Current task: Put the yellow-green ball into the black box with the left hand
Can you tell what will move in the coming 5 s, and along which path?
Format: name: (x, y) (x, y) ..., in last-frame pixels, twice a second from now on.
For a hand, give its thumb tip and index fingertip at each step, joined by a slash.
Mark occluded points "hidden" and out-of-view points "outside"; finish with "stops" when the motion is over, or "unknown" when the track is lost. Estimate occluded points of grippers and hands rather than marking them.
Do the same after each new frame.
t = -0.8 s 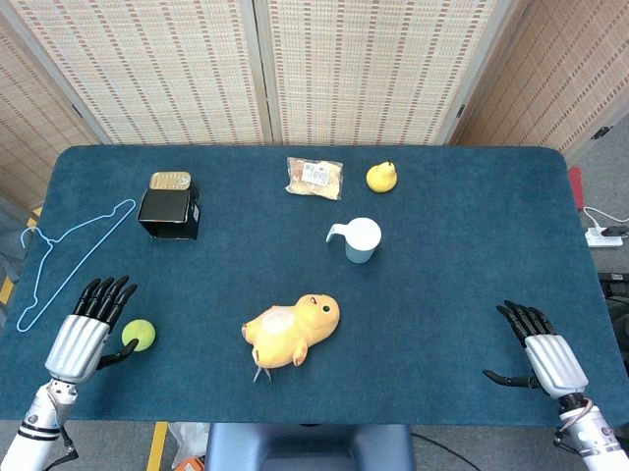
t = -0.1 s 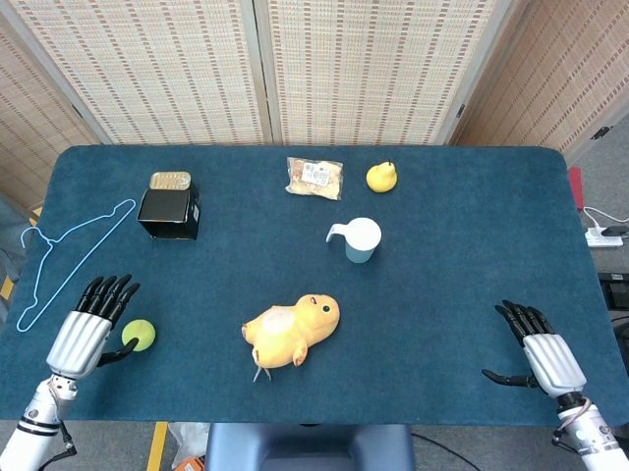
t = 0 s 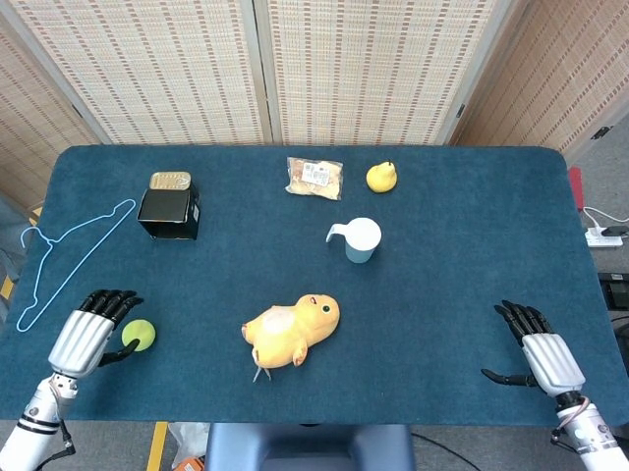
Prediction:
yellow-green tennis ball: (139, 335) (139, 335) (139, 335) (139, 335) (139, 335) (150, 315) (167, 279) (172, 260) (171, 240) (169, 222) (168, 222)
left robot hand: (139, 340)/(143, 300) (125, 366)/(122, 357) (126, 385)/(117, 395) (143, 385)/(134, 394) (154, 365)/(145, 375) (164, 339)/(155, 347) (175, 311)/(167, 320) (181, 285)/(173, 293) (177, 268)/(166, 259) (171, 257)/(157, 229) (169, 257)/(155, 229)

